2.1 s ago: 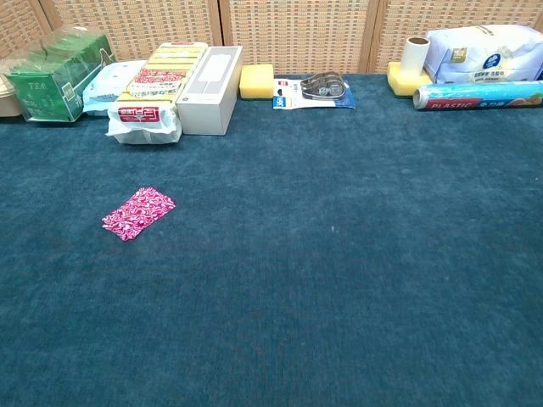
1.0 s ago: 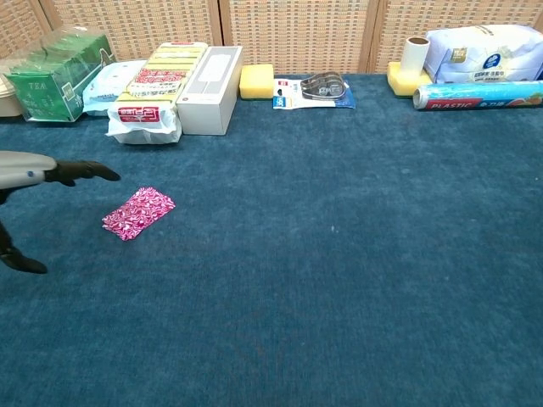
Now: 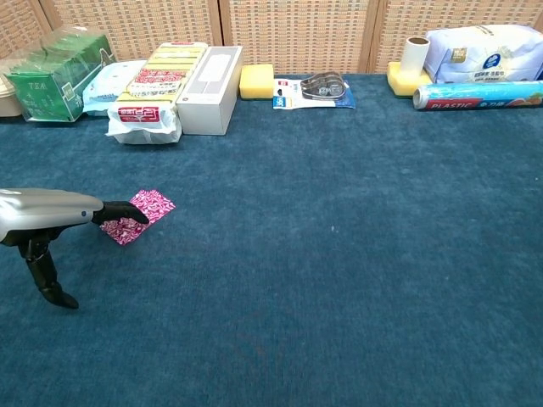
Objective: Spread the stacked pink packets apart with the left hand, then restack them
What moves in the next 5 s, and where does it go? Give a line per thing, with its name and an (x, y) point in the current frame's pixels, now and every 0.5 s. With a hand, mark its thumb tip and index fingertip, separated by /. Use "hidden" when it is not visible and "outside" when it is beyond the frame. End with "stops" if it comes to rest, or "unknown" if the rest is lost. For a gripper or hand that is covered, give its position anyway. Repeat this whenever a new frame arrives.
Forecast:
pink patterned packet: (133, 217) (127, 238) (124, 244) (124, 244) (119, 248) (100, 264) (79, 282) stops
pink patterned packet: (137, 216) (135, 223) (134, 224) (134, 224) (134, 224) (134, 224) (134, 224) (134, 224) (134, 223) (138, 223) (148, 232)
left robot hand: (78, 307)/(148, 222) (55, 332)/(140, 241) (20, 352)/(120, 255) (42, 323)/(134, 228) (42, 339)/(134, 247) (15, 358)/(113, 262) (0, 377)/(85, 280) (23, 331)/(107, 237) (55, 300)/(133, 213) (67, 307)/(143, 221) (84, 322)/(164, 232)

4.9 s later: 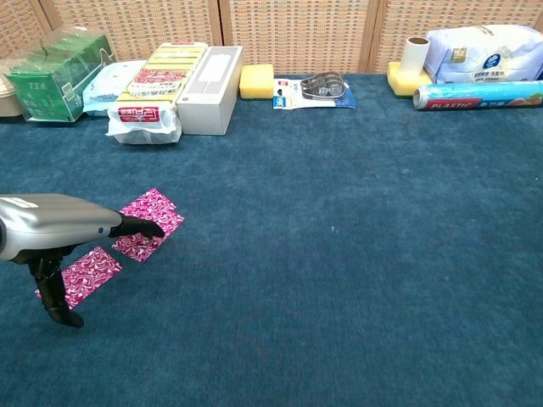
pink patterned packet: (148, 232) (148, 232) (148, 232) (152, 235) (159, 242) stops
left robot hand: (83, 325)/(164, 236) (86, 309)/(167, 218) (77, 292)/(150, 207) (84, 313)/(160, 226) (94, 327)/(176, 236) (95, 317)/(175, 226) (98, 326)/(178, 235) (104, 337)/(189, 243) (92, 307)/(169, 218) (92, 274)/(161, 189) (90, 250)/(153, 170)

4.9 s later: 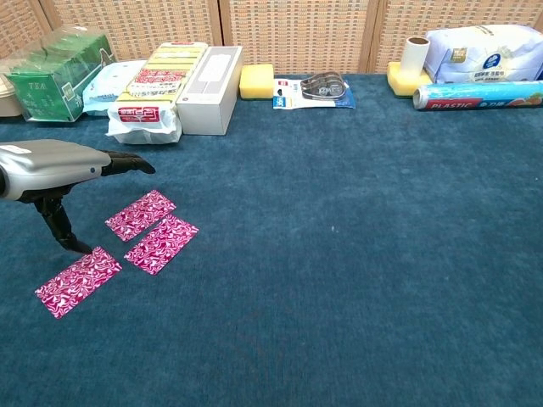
left robot hand: (92, 252)/(154, 172) (83, 242)/(147, 162) (100, 242)/(157, 175) (112, 241)/(165, 184) (117, 241)/(163, 192) (119, 238)/(159, 198) (120, 235)/(158, 196) (120, 234)/(162, 191) (119, 237)/(165, 189) (117, 238)/(162, 193) (114, 231)/(155, 191)

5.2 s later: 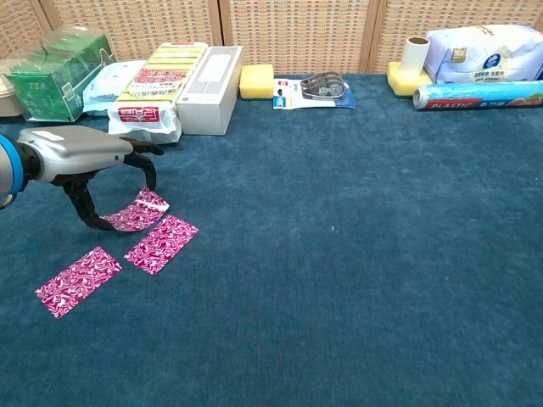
pink patterned packet: (137, 212) (118, 209) (90, 240) (78, 262) (77, 274) (79, 273) stops
left robot hand: (113, 228)/(152, 190) (90, 225)/(132, 186) (58, 257)/(107, 213) (45, 282)/(97, 234) (45, 296)/(96, 246) (47, 296)/(97, 242) (43, 300)/(107, 234) (75, 280)/(136, 215) (112, 265)/(165, 203) (128, 269)/(179, 207) (130, 274)/(182, 211)

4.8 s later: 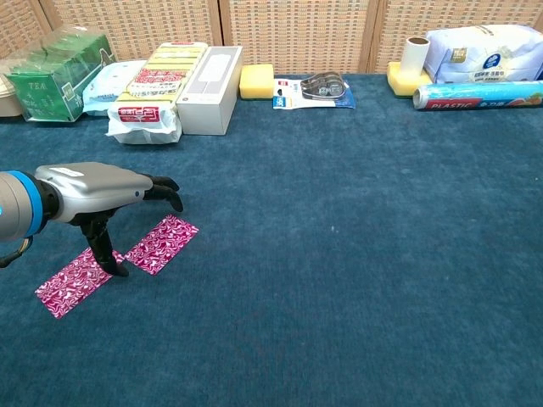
pink patterned packet: (161, 244) (161, 244) (161, 244) (161, 244) (160, 246) (162, 243) (136, 239) (91, 263) (83, 270) stops
left robot hand: (128, 275)/(181, 211) (133, 274)/(184, 211) (137, 277)/(187, 216) (139, 276)/(183, 221) (138, 272)/(180, 222) (138, 263)/(178, 216) (108, 258)/(153, 211) (61, 281)/(110, 233) (52, 294)/(100, 242) (47, 292)/(105, 234) (48, 270)/(109, 207)

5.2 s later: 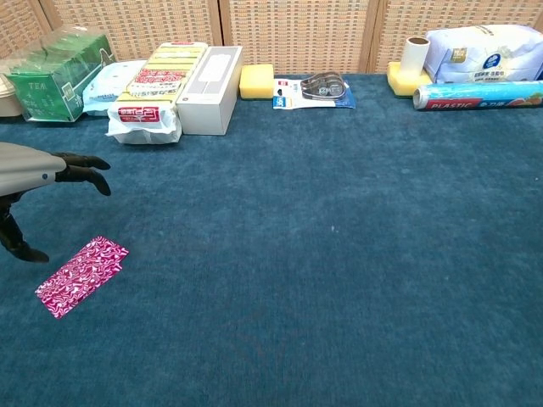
left robot hand: (48, 259)/(109, 195) (34, 280)/(98, 216) (39, 293)/(105, 229) (44, 304)/(112, 241) (43, 305)/(112, 240) (30, 297)/(100, 231) (18, 297)/(88, 233) (22, 304)/(92, 240) (20, 308)/(91, 243) (14, 303)/(85, 236) (0, 301)/(66, 233)

